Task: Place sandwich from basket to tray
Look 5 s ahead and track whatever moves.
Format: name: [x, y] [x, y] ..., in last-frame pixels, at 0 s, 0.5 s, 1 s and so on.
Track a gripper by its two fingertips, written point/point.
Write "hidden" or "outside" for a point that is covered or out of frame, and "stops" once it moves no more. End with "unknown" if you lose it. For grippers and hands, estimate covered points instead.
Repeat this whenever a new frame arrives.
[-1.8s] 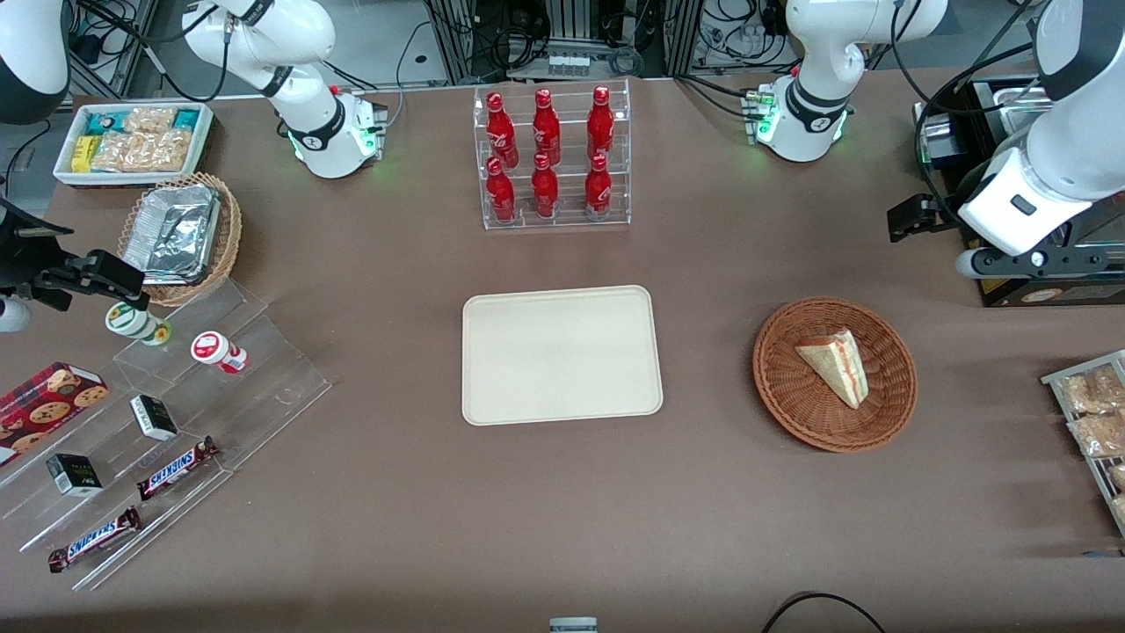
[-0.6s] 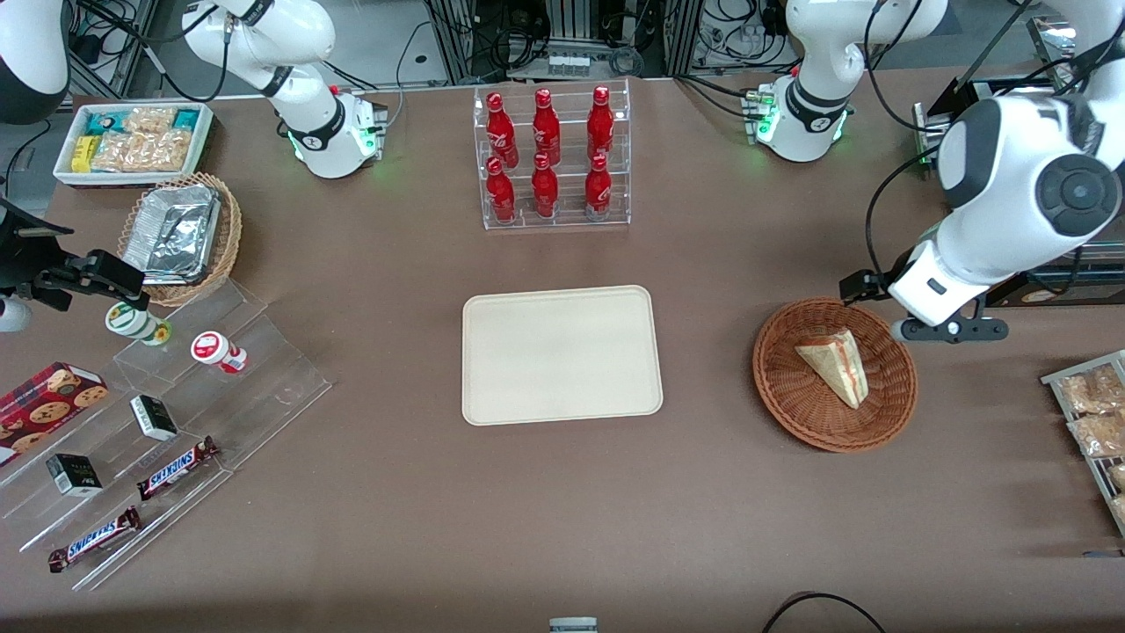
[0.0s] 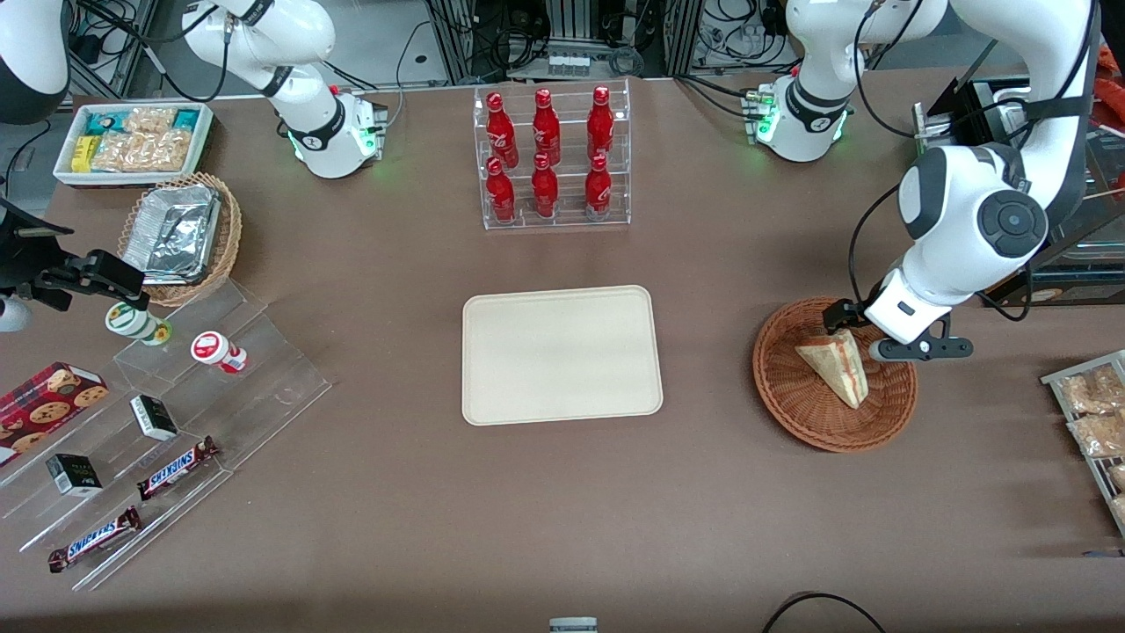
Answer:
triangular sandwich: [837, 366] [837, 366] [837, 366] [837, 366] [837, 366] [832, 365] [805, 363] [777, 360] [730, 359] [640, 356] [582, 353]
gripper: [831, 330]/[884, 329] [837, 342]/[886, 331] [838, 363]/[873, 334] [832, 363]/[864, 332] [825, 363]/[857, 332] [821, 363]/[848, 335] [828, 349]/[838, 339] [809, 342]/[816, 338] [732, 330]/[740, 329] [643, 329]/[651, 328] [581, 323]/[588, 323]

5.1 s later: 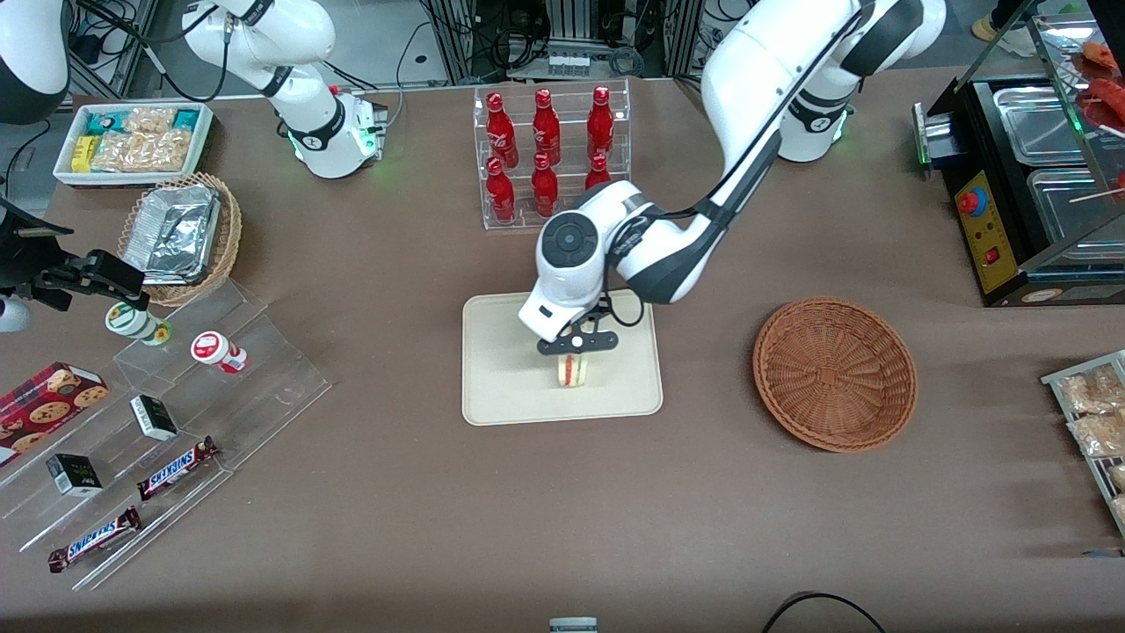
gripper: [570, 324]/[578, 324] [554, 322]/[562, 321] [560, 329]/[567, 327] [561, 330]/[568, 328] [542, 337]/[579, 326] [538, 336]/[587, 324] [582, 335]/[636, 329] [677, 338]/[737, 338] [725, 331]/[786, 334] [806, 299]/[870, 307] [871, 232]/[941, 240]

